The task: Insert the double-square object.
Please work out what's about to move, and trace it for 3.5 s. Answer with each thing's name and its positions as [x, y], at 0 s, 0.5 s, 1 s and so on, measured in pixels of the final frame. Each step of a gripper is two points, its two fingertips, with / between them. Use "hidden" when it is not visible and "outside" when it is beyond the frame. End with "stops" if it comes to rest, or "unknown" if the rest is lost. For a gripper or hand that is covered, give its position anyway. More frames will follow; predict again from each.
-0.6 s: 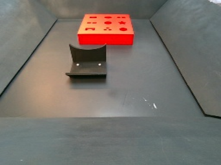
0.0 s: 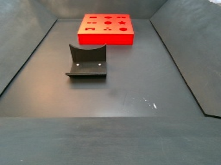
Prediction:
red double-square peg: hidden hidden [93, 5] [91, 6] [90, 8] [91, 11] [92, 14] [92, 21]
robot gripper: outside outside outside [83, 3]/[95, 3] [84, 5]/[96, 5] [85, 7]/[97, 7] [86, 10]/[97, 10] [86, 18]/[97, 18]

